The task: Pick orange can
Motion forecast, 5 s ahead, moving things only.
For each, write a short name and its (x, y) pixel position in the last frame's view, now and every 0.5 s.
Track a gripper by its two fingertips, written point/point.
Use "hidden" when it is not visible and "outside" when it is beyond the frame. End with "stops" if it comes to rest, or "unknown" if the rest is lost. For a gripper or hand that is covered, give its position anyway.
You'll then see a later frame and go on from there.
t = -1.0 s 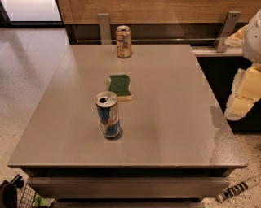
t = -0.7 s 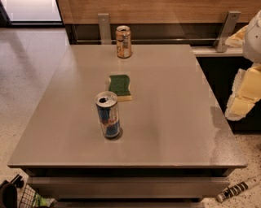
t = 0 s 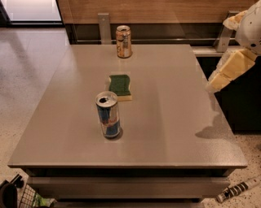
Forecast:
robot gripper: (209, 89)/(224, 23) (192, 74)/(218, 15) (174, 64)/(206, 16) (153, 52)/(185, 12) (145, 48)/(177, 11) (140, 47)/(172, 14) (133, 45)/(164, 17) (126, 44)/(156, 18) (119, 42)/(148, 20) (117, 44)/(145, 23) (115, 45)/(142, 27)

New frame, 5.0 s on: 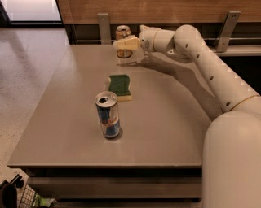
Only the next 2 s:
orange can: (124, 42) (124, 42) (122, 42) (120, 42) (118, 39)
robot gripper: (115, 45)/(142, 27) (115, 42)/(131, 31) (113, 41)/(124, 33) (111, 41)/(122, 33) (110, 38)/(120, 30)

